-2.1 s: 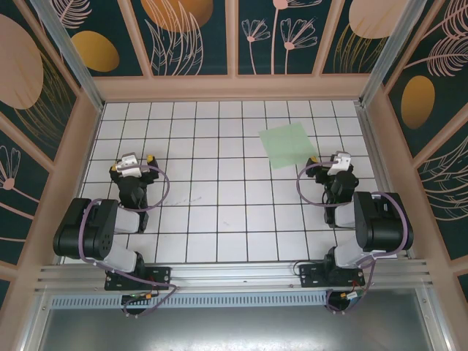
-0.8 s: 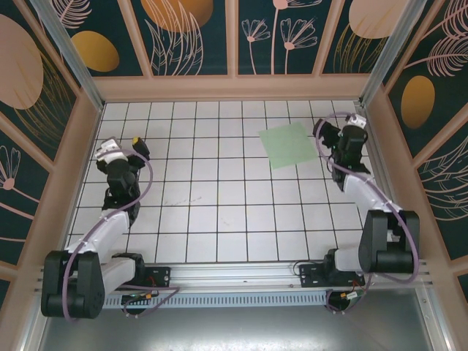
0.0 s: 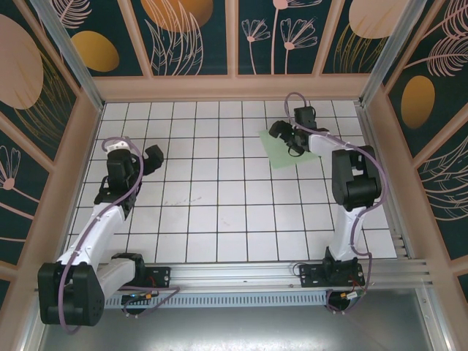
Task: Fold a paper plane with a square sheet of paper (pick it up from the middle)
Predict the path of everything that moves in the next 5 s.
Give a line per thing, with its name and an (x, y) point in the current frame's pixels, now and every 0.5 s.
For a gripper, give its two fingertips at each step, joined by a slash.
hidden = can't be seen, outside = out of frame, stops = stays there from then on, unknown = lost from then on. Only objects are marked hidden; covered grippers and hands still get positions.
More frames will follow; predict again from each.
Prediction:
light green paper sheet: (287, 146) (284, 149) (265, 167) (258, 181) (259, 190) (264, 197) (264, 197) (264, 197) (264, 197) (263, 196) (260, 193)
robot's left gripper: (132, 160)/(155, 149) (138, 162)/(160, 152) (141, 165)/(162, 154) (143, 166)/(164, 156) (145, 167)/(166, 156) (165, 176)/(182, 165) (186, 182)/(204, 172) (190, 182)/(207, 172) stops
robot's right gripper: (274, 132)/(291, 143) (272, 138)/(289, 148) (249, 162)/(268, 171) (240, 162)/(261, 170) (248, 160)/(268, 165) (265, 175)/(287, 182) (255, 187)/(279, 188) (255, 195)/(278, 194) (257, 193)/(275, 193) (254, 196)/(279, 196) (258, 201)/(276, 202)

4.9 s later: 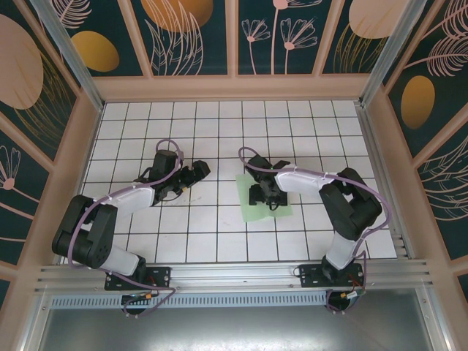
light green paper sheet: (263, 196) (248, 183) (230, 169) (227, 171) (225, 172) (227, 177) (229, 184) (231, 189) stops
robot's left gripper: (191, 182)/(208, 170) (193, 181)/(208, 168) (205, 177)/(211, 167) (213, 174)/(215, 168) (213, 170)/(213, 169) (213, 173)/(214, 173) (217, 180)/(218, 180) (221, 184)/(221, 183) (220, 186)/(220, 185) (218, 187)/(221, 184) (202, 178)/(213, 169)
robot's right gripper: (257, 202)/(277, 202) (245, 188)/(252, 190) (233, 171)/(237, 175) (230, 172)/(234, 176) (229, 173)/(232, 178) (229, 181)/(239, 191) (239, 185)/(253, 194) (238, 179)/(251, 183) (236, 184)/(247, 187) stops

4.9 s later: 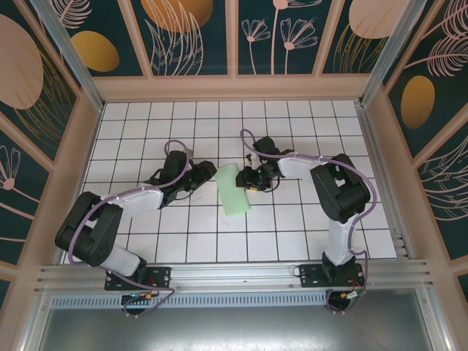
robot's left gripper: (206, 177)/(215, 170) (194, 183)/(210, 170) (189, 179)/(208, 167) (197, 177)/(213, 167) (207, 179)/(216, 172) (220, 184)/(223, 182) (223, 185)/(224, 185) stops
robot's right gripper: (238, 186)/(248, 188) (238, 188)/(248, 189) (238, 189)/(248, 190) (238, 189)/(248, 190) (238, 190)/(249, 190) (238, 190)/(249, 190) (238, 190)/(248, 190) (238, 190)/(249, 190) (240, 184)/(252, 185) (237, 176)/(237, 176) (230, 183)/(230, 183)

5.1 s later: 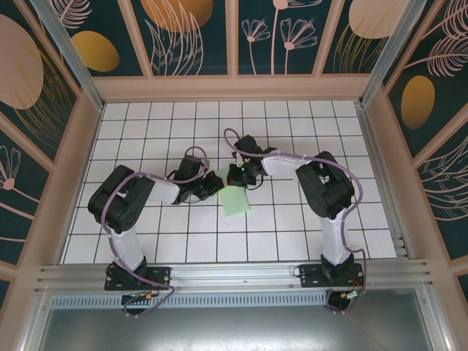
light green paper sheet: (233, 190) (233, 191) (246, 186) stops
robot's left gripper: (223, 188)/(224, 187) (223, 188)/(223, 188) (223, 188)/(223, 188) (220, 189)/(220, 189) (229, 184)/(230, 184) (233, 183)/(234, 182) (235, 182)/(236, 181) (242, 179)/(243, 178) (241, 183)/(242, 183) stops
robot's right gripper: (229, 184)/(230, 184) (233, 184)/(234, 184) (249, 178)/(249, 178) (247, 178)/(248, 178) (250, 180)/(251, 180) (252, 181)/(253, 181) (253, 182)/(254, 182) (253, 182)/(254, 182) (251, 181)/(254, 182) (255, 176)/(266, 179) (256, 187)/(264, 189)

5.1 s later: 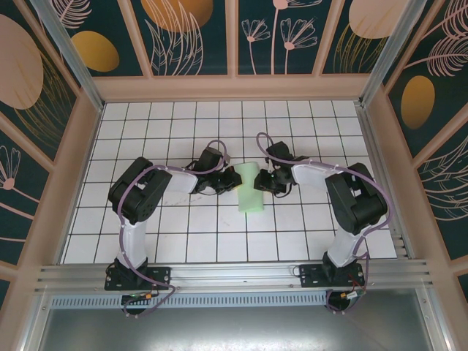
robot's left gripper: (242, 183)/(242, 183) (236, 169)/(238, 168) (240, 173)/(241, 172) (241, 186)/(242, 186) stops

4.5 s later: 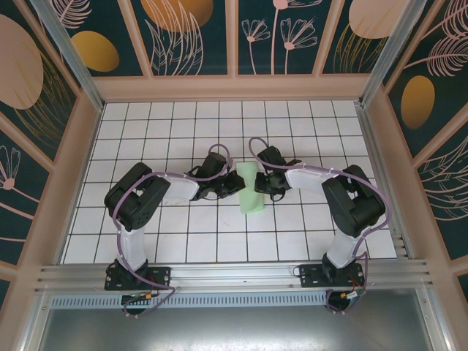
light green paper sheet: (250, 188) (247, 191) (244, 193) (244, 193) (245, 192) (244, 191) (241, 188) (239, 186) (234, 182) (228, 178) (229, 182)
robot's left gripper: (244, 186)/(245, 186) (244, 186)/(245, 186) (239, 182)/(240, 181) (228, 183)/(234, 179) (228, 191)/(236, 185) (227, 185)/(233, 180) (237, 185)/(241, 181) (235, 181)/(235, 181) (208, 160)/(209, 159) (230, 163)/(231, 163) (226, 182)/(226, 182)
robot's right gripper: (259, 190)/(264, 191) (260, 190)/(263, 190) (253, 190)/(256, 191) (252, 192)/(257, 194) (254, 189)/(260, 192) (252, 189)/(259, 192) (252, 189)/(259, 192) (256, 177)/(268, 182) (258, 158)/(273, 165) (263, 160)/(278, 168) (254, 168)/(268, 175)

